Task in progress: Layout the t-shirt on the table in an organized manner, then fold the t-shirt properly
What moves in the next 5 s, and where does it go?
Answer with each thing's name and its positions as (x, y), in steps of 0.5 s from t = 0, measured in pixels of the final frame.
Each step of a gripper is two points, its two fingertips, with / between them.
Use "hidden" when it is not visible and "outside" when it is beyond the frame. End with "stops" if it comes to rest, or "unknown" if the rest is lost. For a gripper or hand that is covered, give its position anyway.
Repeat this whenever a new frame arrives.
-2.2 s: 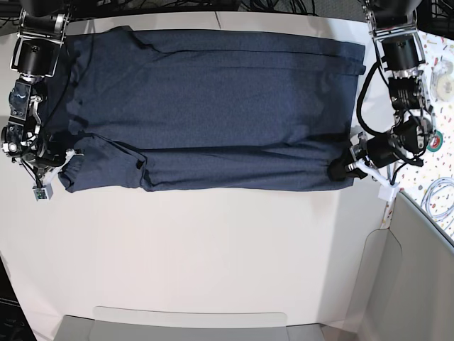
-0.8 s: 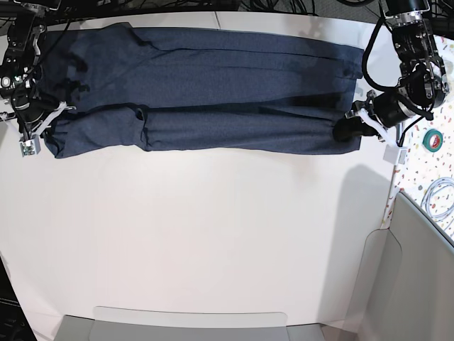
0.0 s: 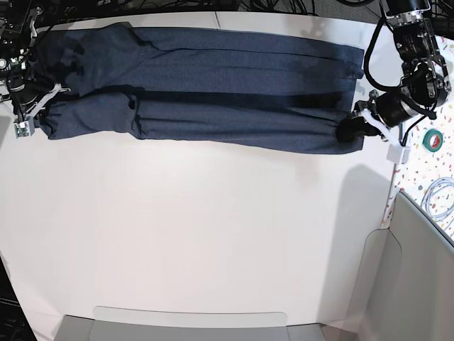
navy blue t-shirt: (197, 87) (198, 82) (196, 78) (192, 76) stops
robot's left gripper: (339, 134)/(338, 134) (340, 122)/(338, 122) (338, 108)/(335, 108) (341, 107)/(334, 108) (341, 106)/(334, 107) (340, 106)/(334, 107) (340, 106)/(333, 107) (336, 105)/(329, 106) (336, 105)/(329, 106) (336, 105)/(329, 106) (331, 101)/(325, 102)
robot's right gripper: (43, 111)/(42, 111) (50, 97)/(49, 97) (51, 91)/(50, 91) (53, 91)/(42, 91) (27, 103)/(16, 102) (58, 89)/(47, 89) (43, 75)/(35, 71) (56, 91)/(48, 85) (78, 106)/(65, 98) (86, 101)/(74, 92) (76, 102)/(65, 93)

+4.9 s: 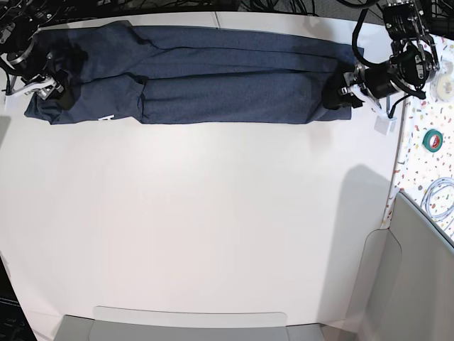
robot's right gripper: (75, 102)/(64, 93) (77, 105)/(66, 96) (87, 105)/(76, 97) (87, 105)/(76, 96) (88, 102)/(76, 94) (89, 99)/(87, 98) (93, 111)/(92, 111) (90, 100)/(81, 99) (76, 94)/(63, 92) (88, 103)/(75, 101) (88, 99)/(76, 97)

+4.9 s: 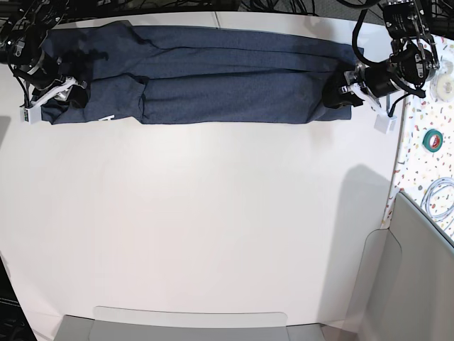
robot's right gripper: (88, 99)/(76, 97) (101, 99)/(89, 98) (100, 96)/(100, 96) (110, 98)/(109, 98) (111, 98)/(111, 98) (103, 88)/(102, 88) (85, 95)/(85, 95) (86, 98)/(86, 98) (87, 98)/(86, 98) (89, 121)/(89, 121) (91, 128)/(91, 129)

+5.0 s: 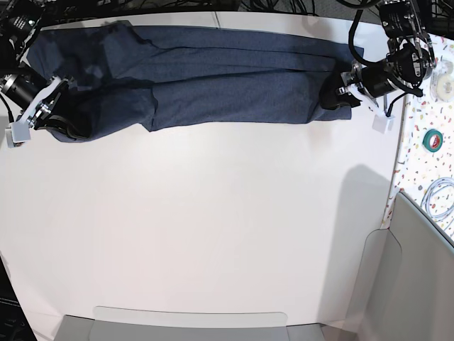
robot's left gripper: (327, 100)/(321, 101) (327, 100)/(321, 101) (327, 100)/(321, 101) (327, 92)/(321, 94) (327, 98)/(322, 100) (329, 98)/(323, 100) (386, 116)/(381, 120) (378, 84)/(371, 91) (340, 77)/(333, 82) (337, 77)/(330, 82) (330, 83)/(329, 83)
robot's right gripper: (91, 128)/(91, 129) (96, 95)/(95, 96) (91, 67)/(90, 67) (85, 52)/(84, 52) (81, 51)/(80, 51) (79, 54)/(73, 55) (32, 72)/(16, 71) (37, 78)/(22, 76) (51, 85)/(34, 84) (50, 86)/(34, 85) (52, 82)/(37, 80)

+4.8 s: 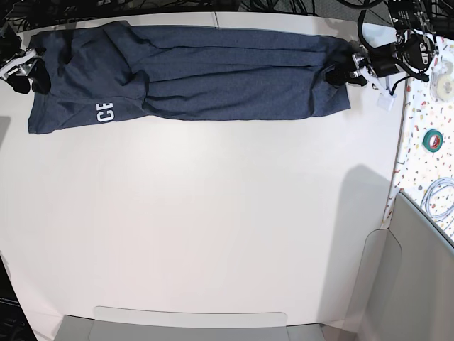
navy blue t-shirt: (187, 74) (179, 80) (148, 77) (142, 77) (136, 76) (135, 76) (136, 76) (136, 76) (136, 76) (136, 76) (141, 76)
robot's left gripper: (330, 74)/(330, 75) (308, 89)/(307, 89) (233, 74)/(232, 74) (189, 77)/(188, 76) (170, 80)/(169, 78) (168, 84)/(164, 77) (170, 88)/(162, 76) (212, 97)/(208, 93) (215, 98)/(211, 95) (214, 98)/(211, 94) (258, 106)/(254, 104)
robot's right gripper: (50, 86)/(34, 86) (49, 79)/(36, 75) (31, 76)/(20, 70) (32, 74)/(21, 69) (35, 71)/(23, 65) (35, 71)/(23, 65) (35, 71)/(24, 65) (16, 84)/(6, 79) (43, 88)/(33, 80) (63, 98)/(54, 91) (62, 83)/(61, 83)

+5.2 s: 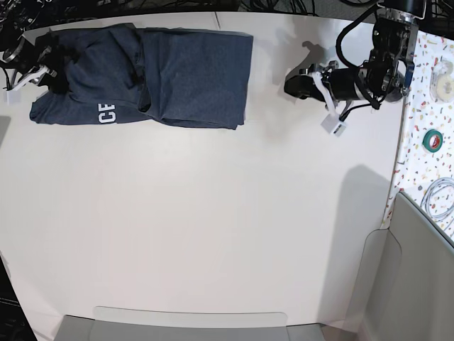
navy blue t-shirt: (144, 77) (149, 83) (195, 87) (213, 91) (220, 90) stops
robot's left gripper: (285, 90)/(281, 88) (289, 79)/(284, 77) (289, 79)/(284, 77) (283, 85)/(279, 84) (279, 92)/(275, 91) stops
robot's right gripper: (69, 87)/(68, 86) (77, 111)/(75, 111) (187, 113)/(185, 114) (241, 109)/(239, 112) (249, 103)/(248, 106) (264, 94)/(261, 100) (287, 100)/(275, 132) (170, 156)/(170, 156) (190, 131)/(190, 131) (267, 96)/(267, 96) (185, 143)/(185, 143)

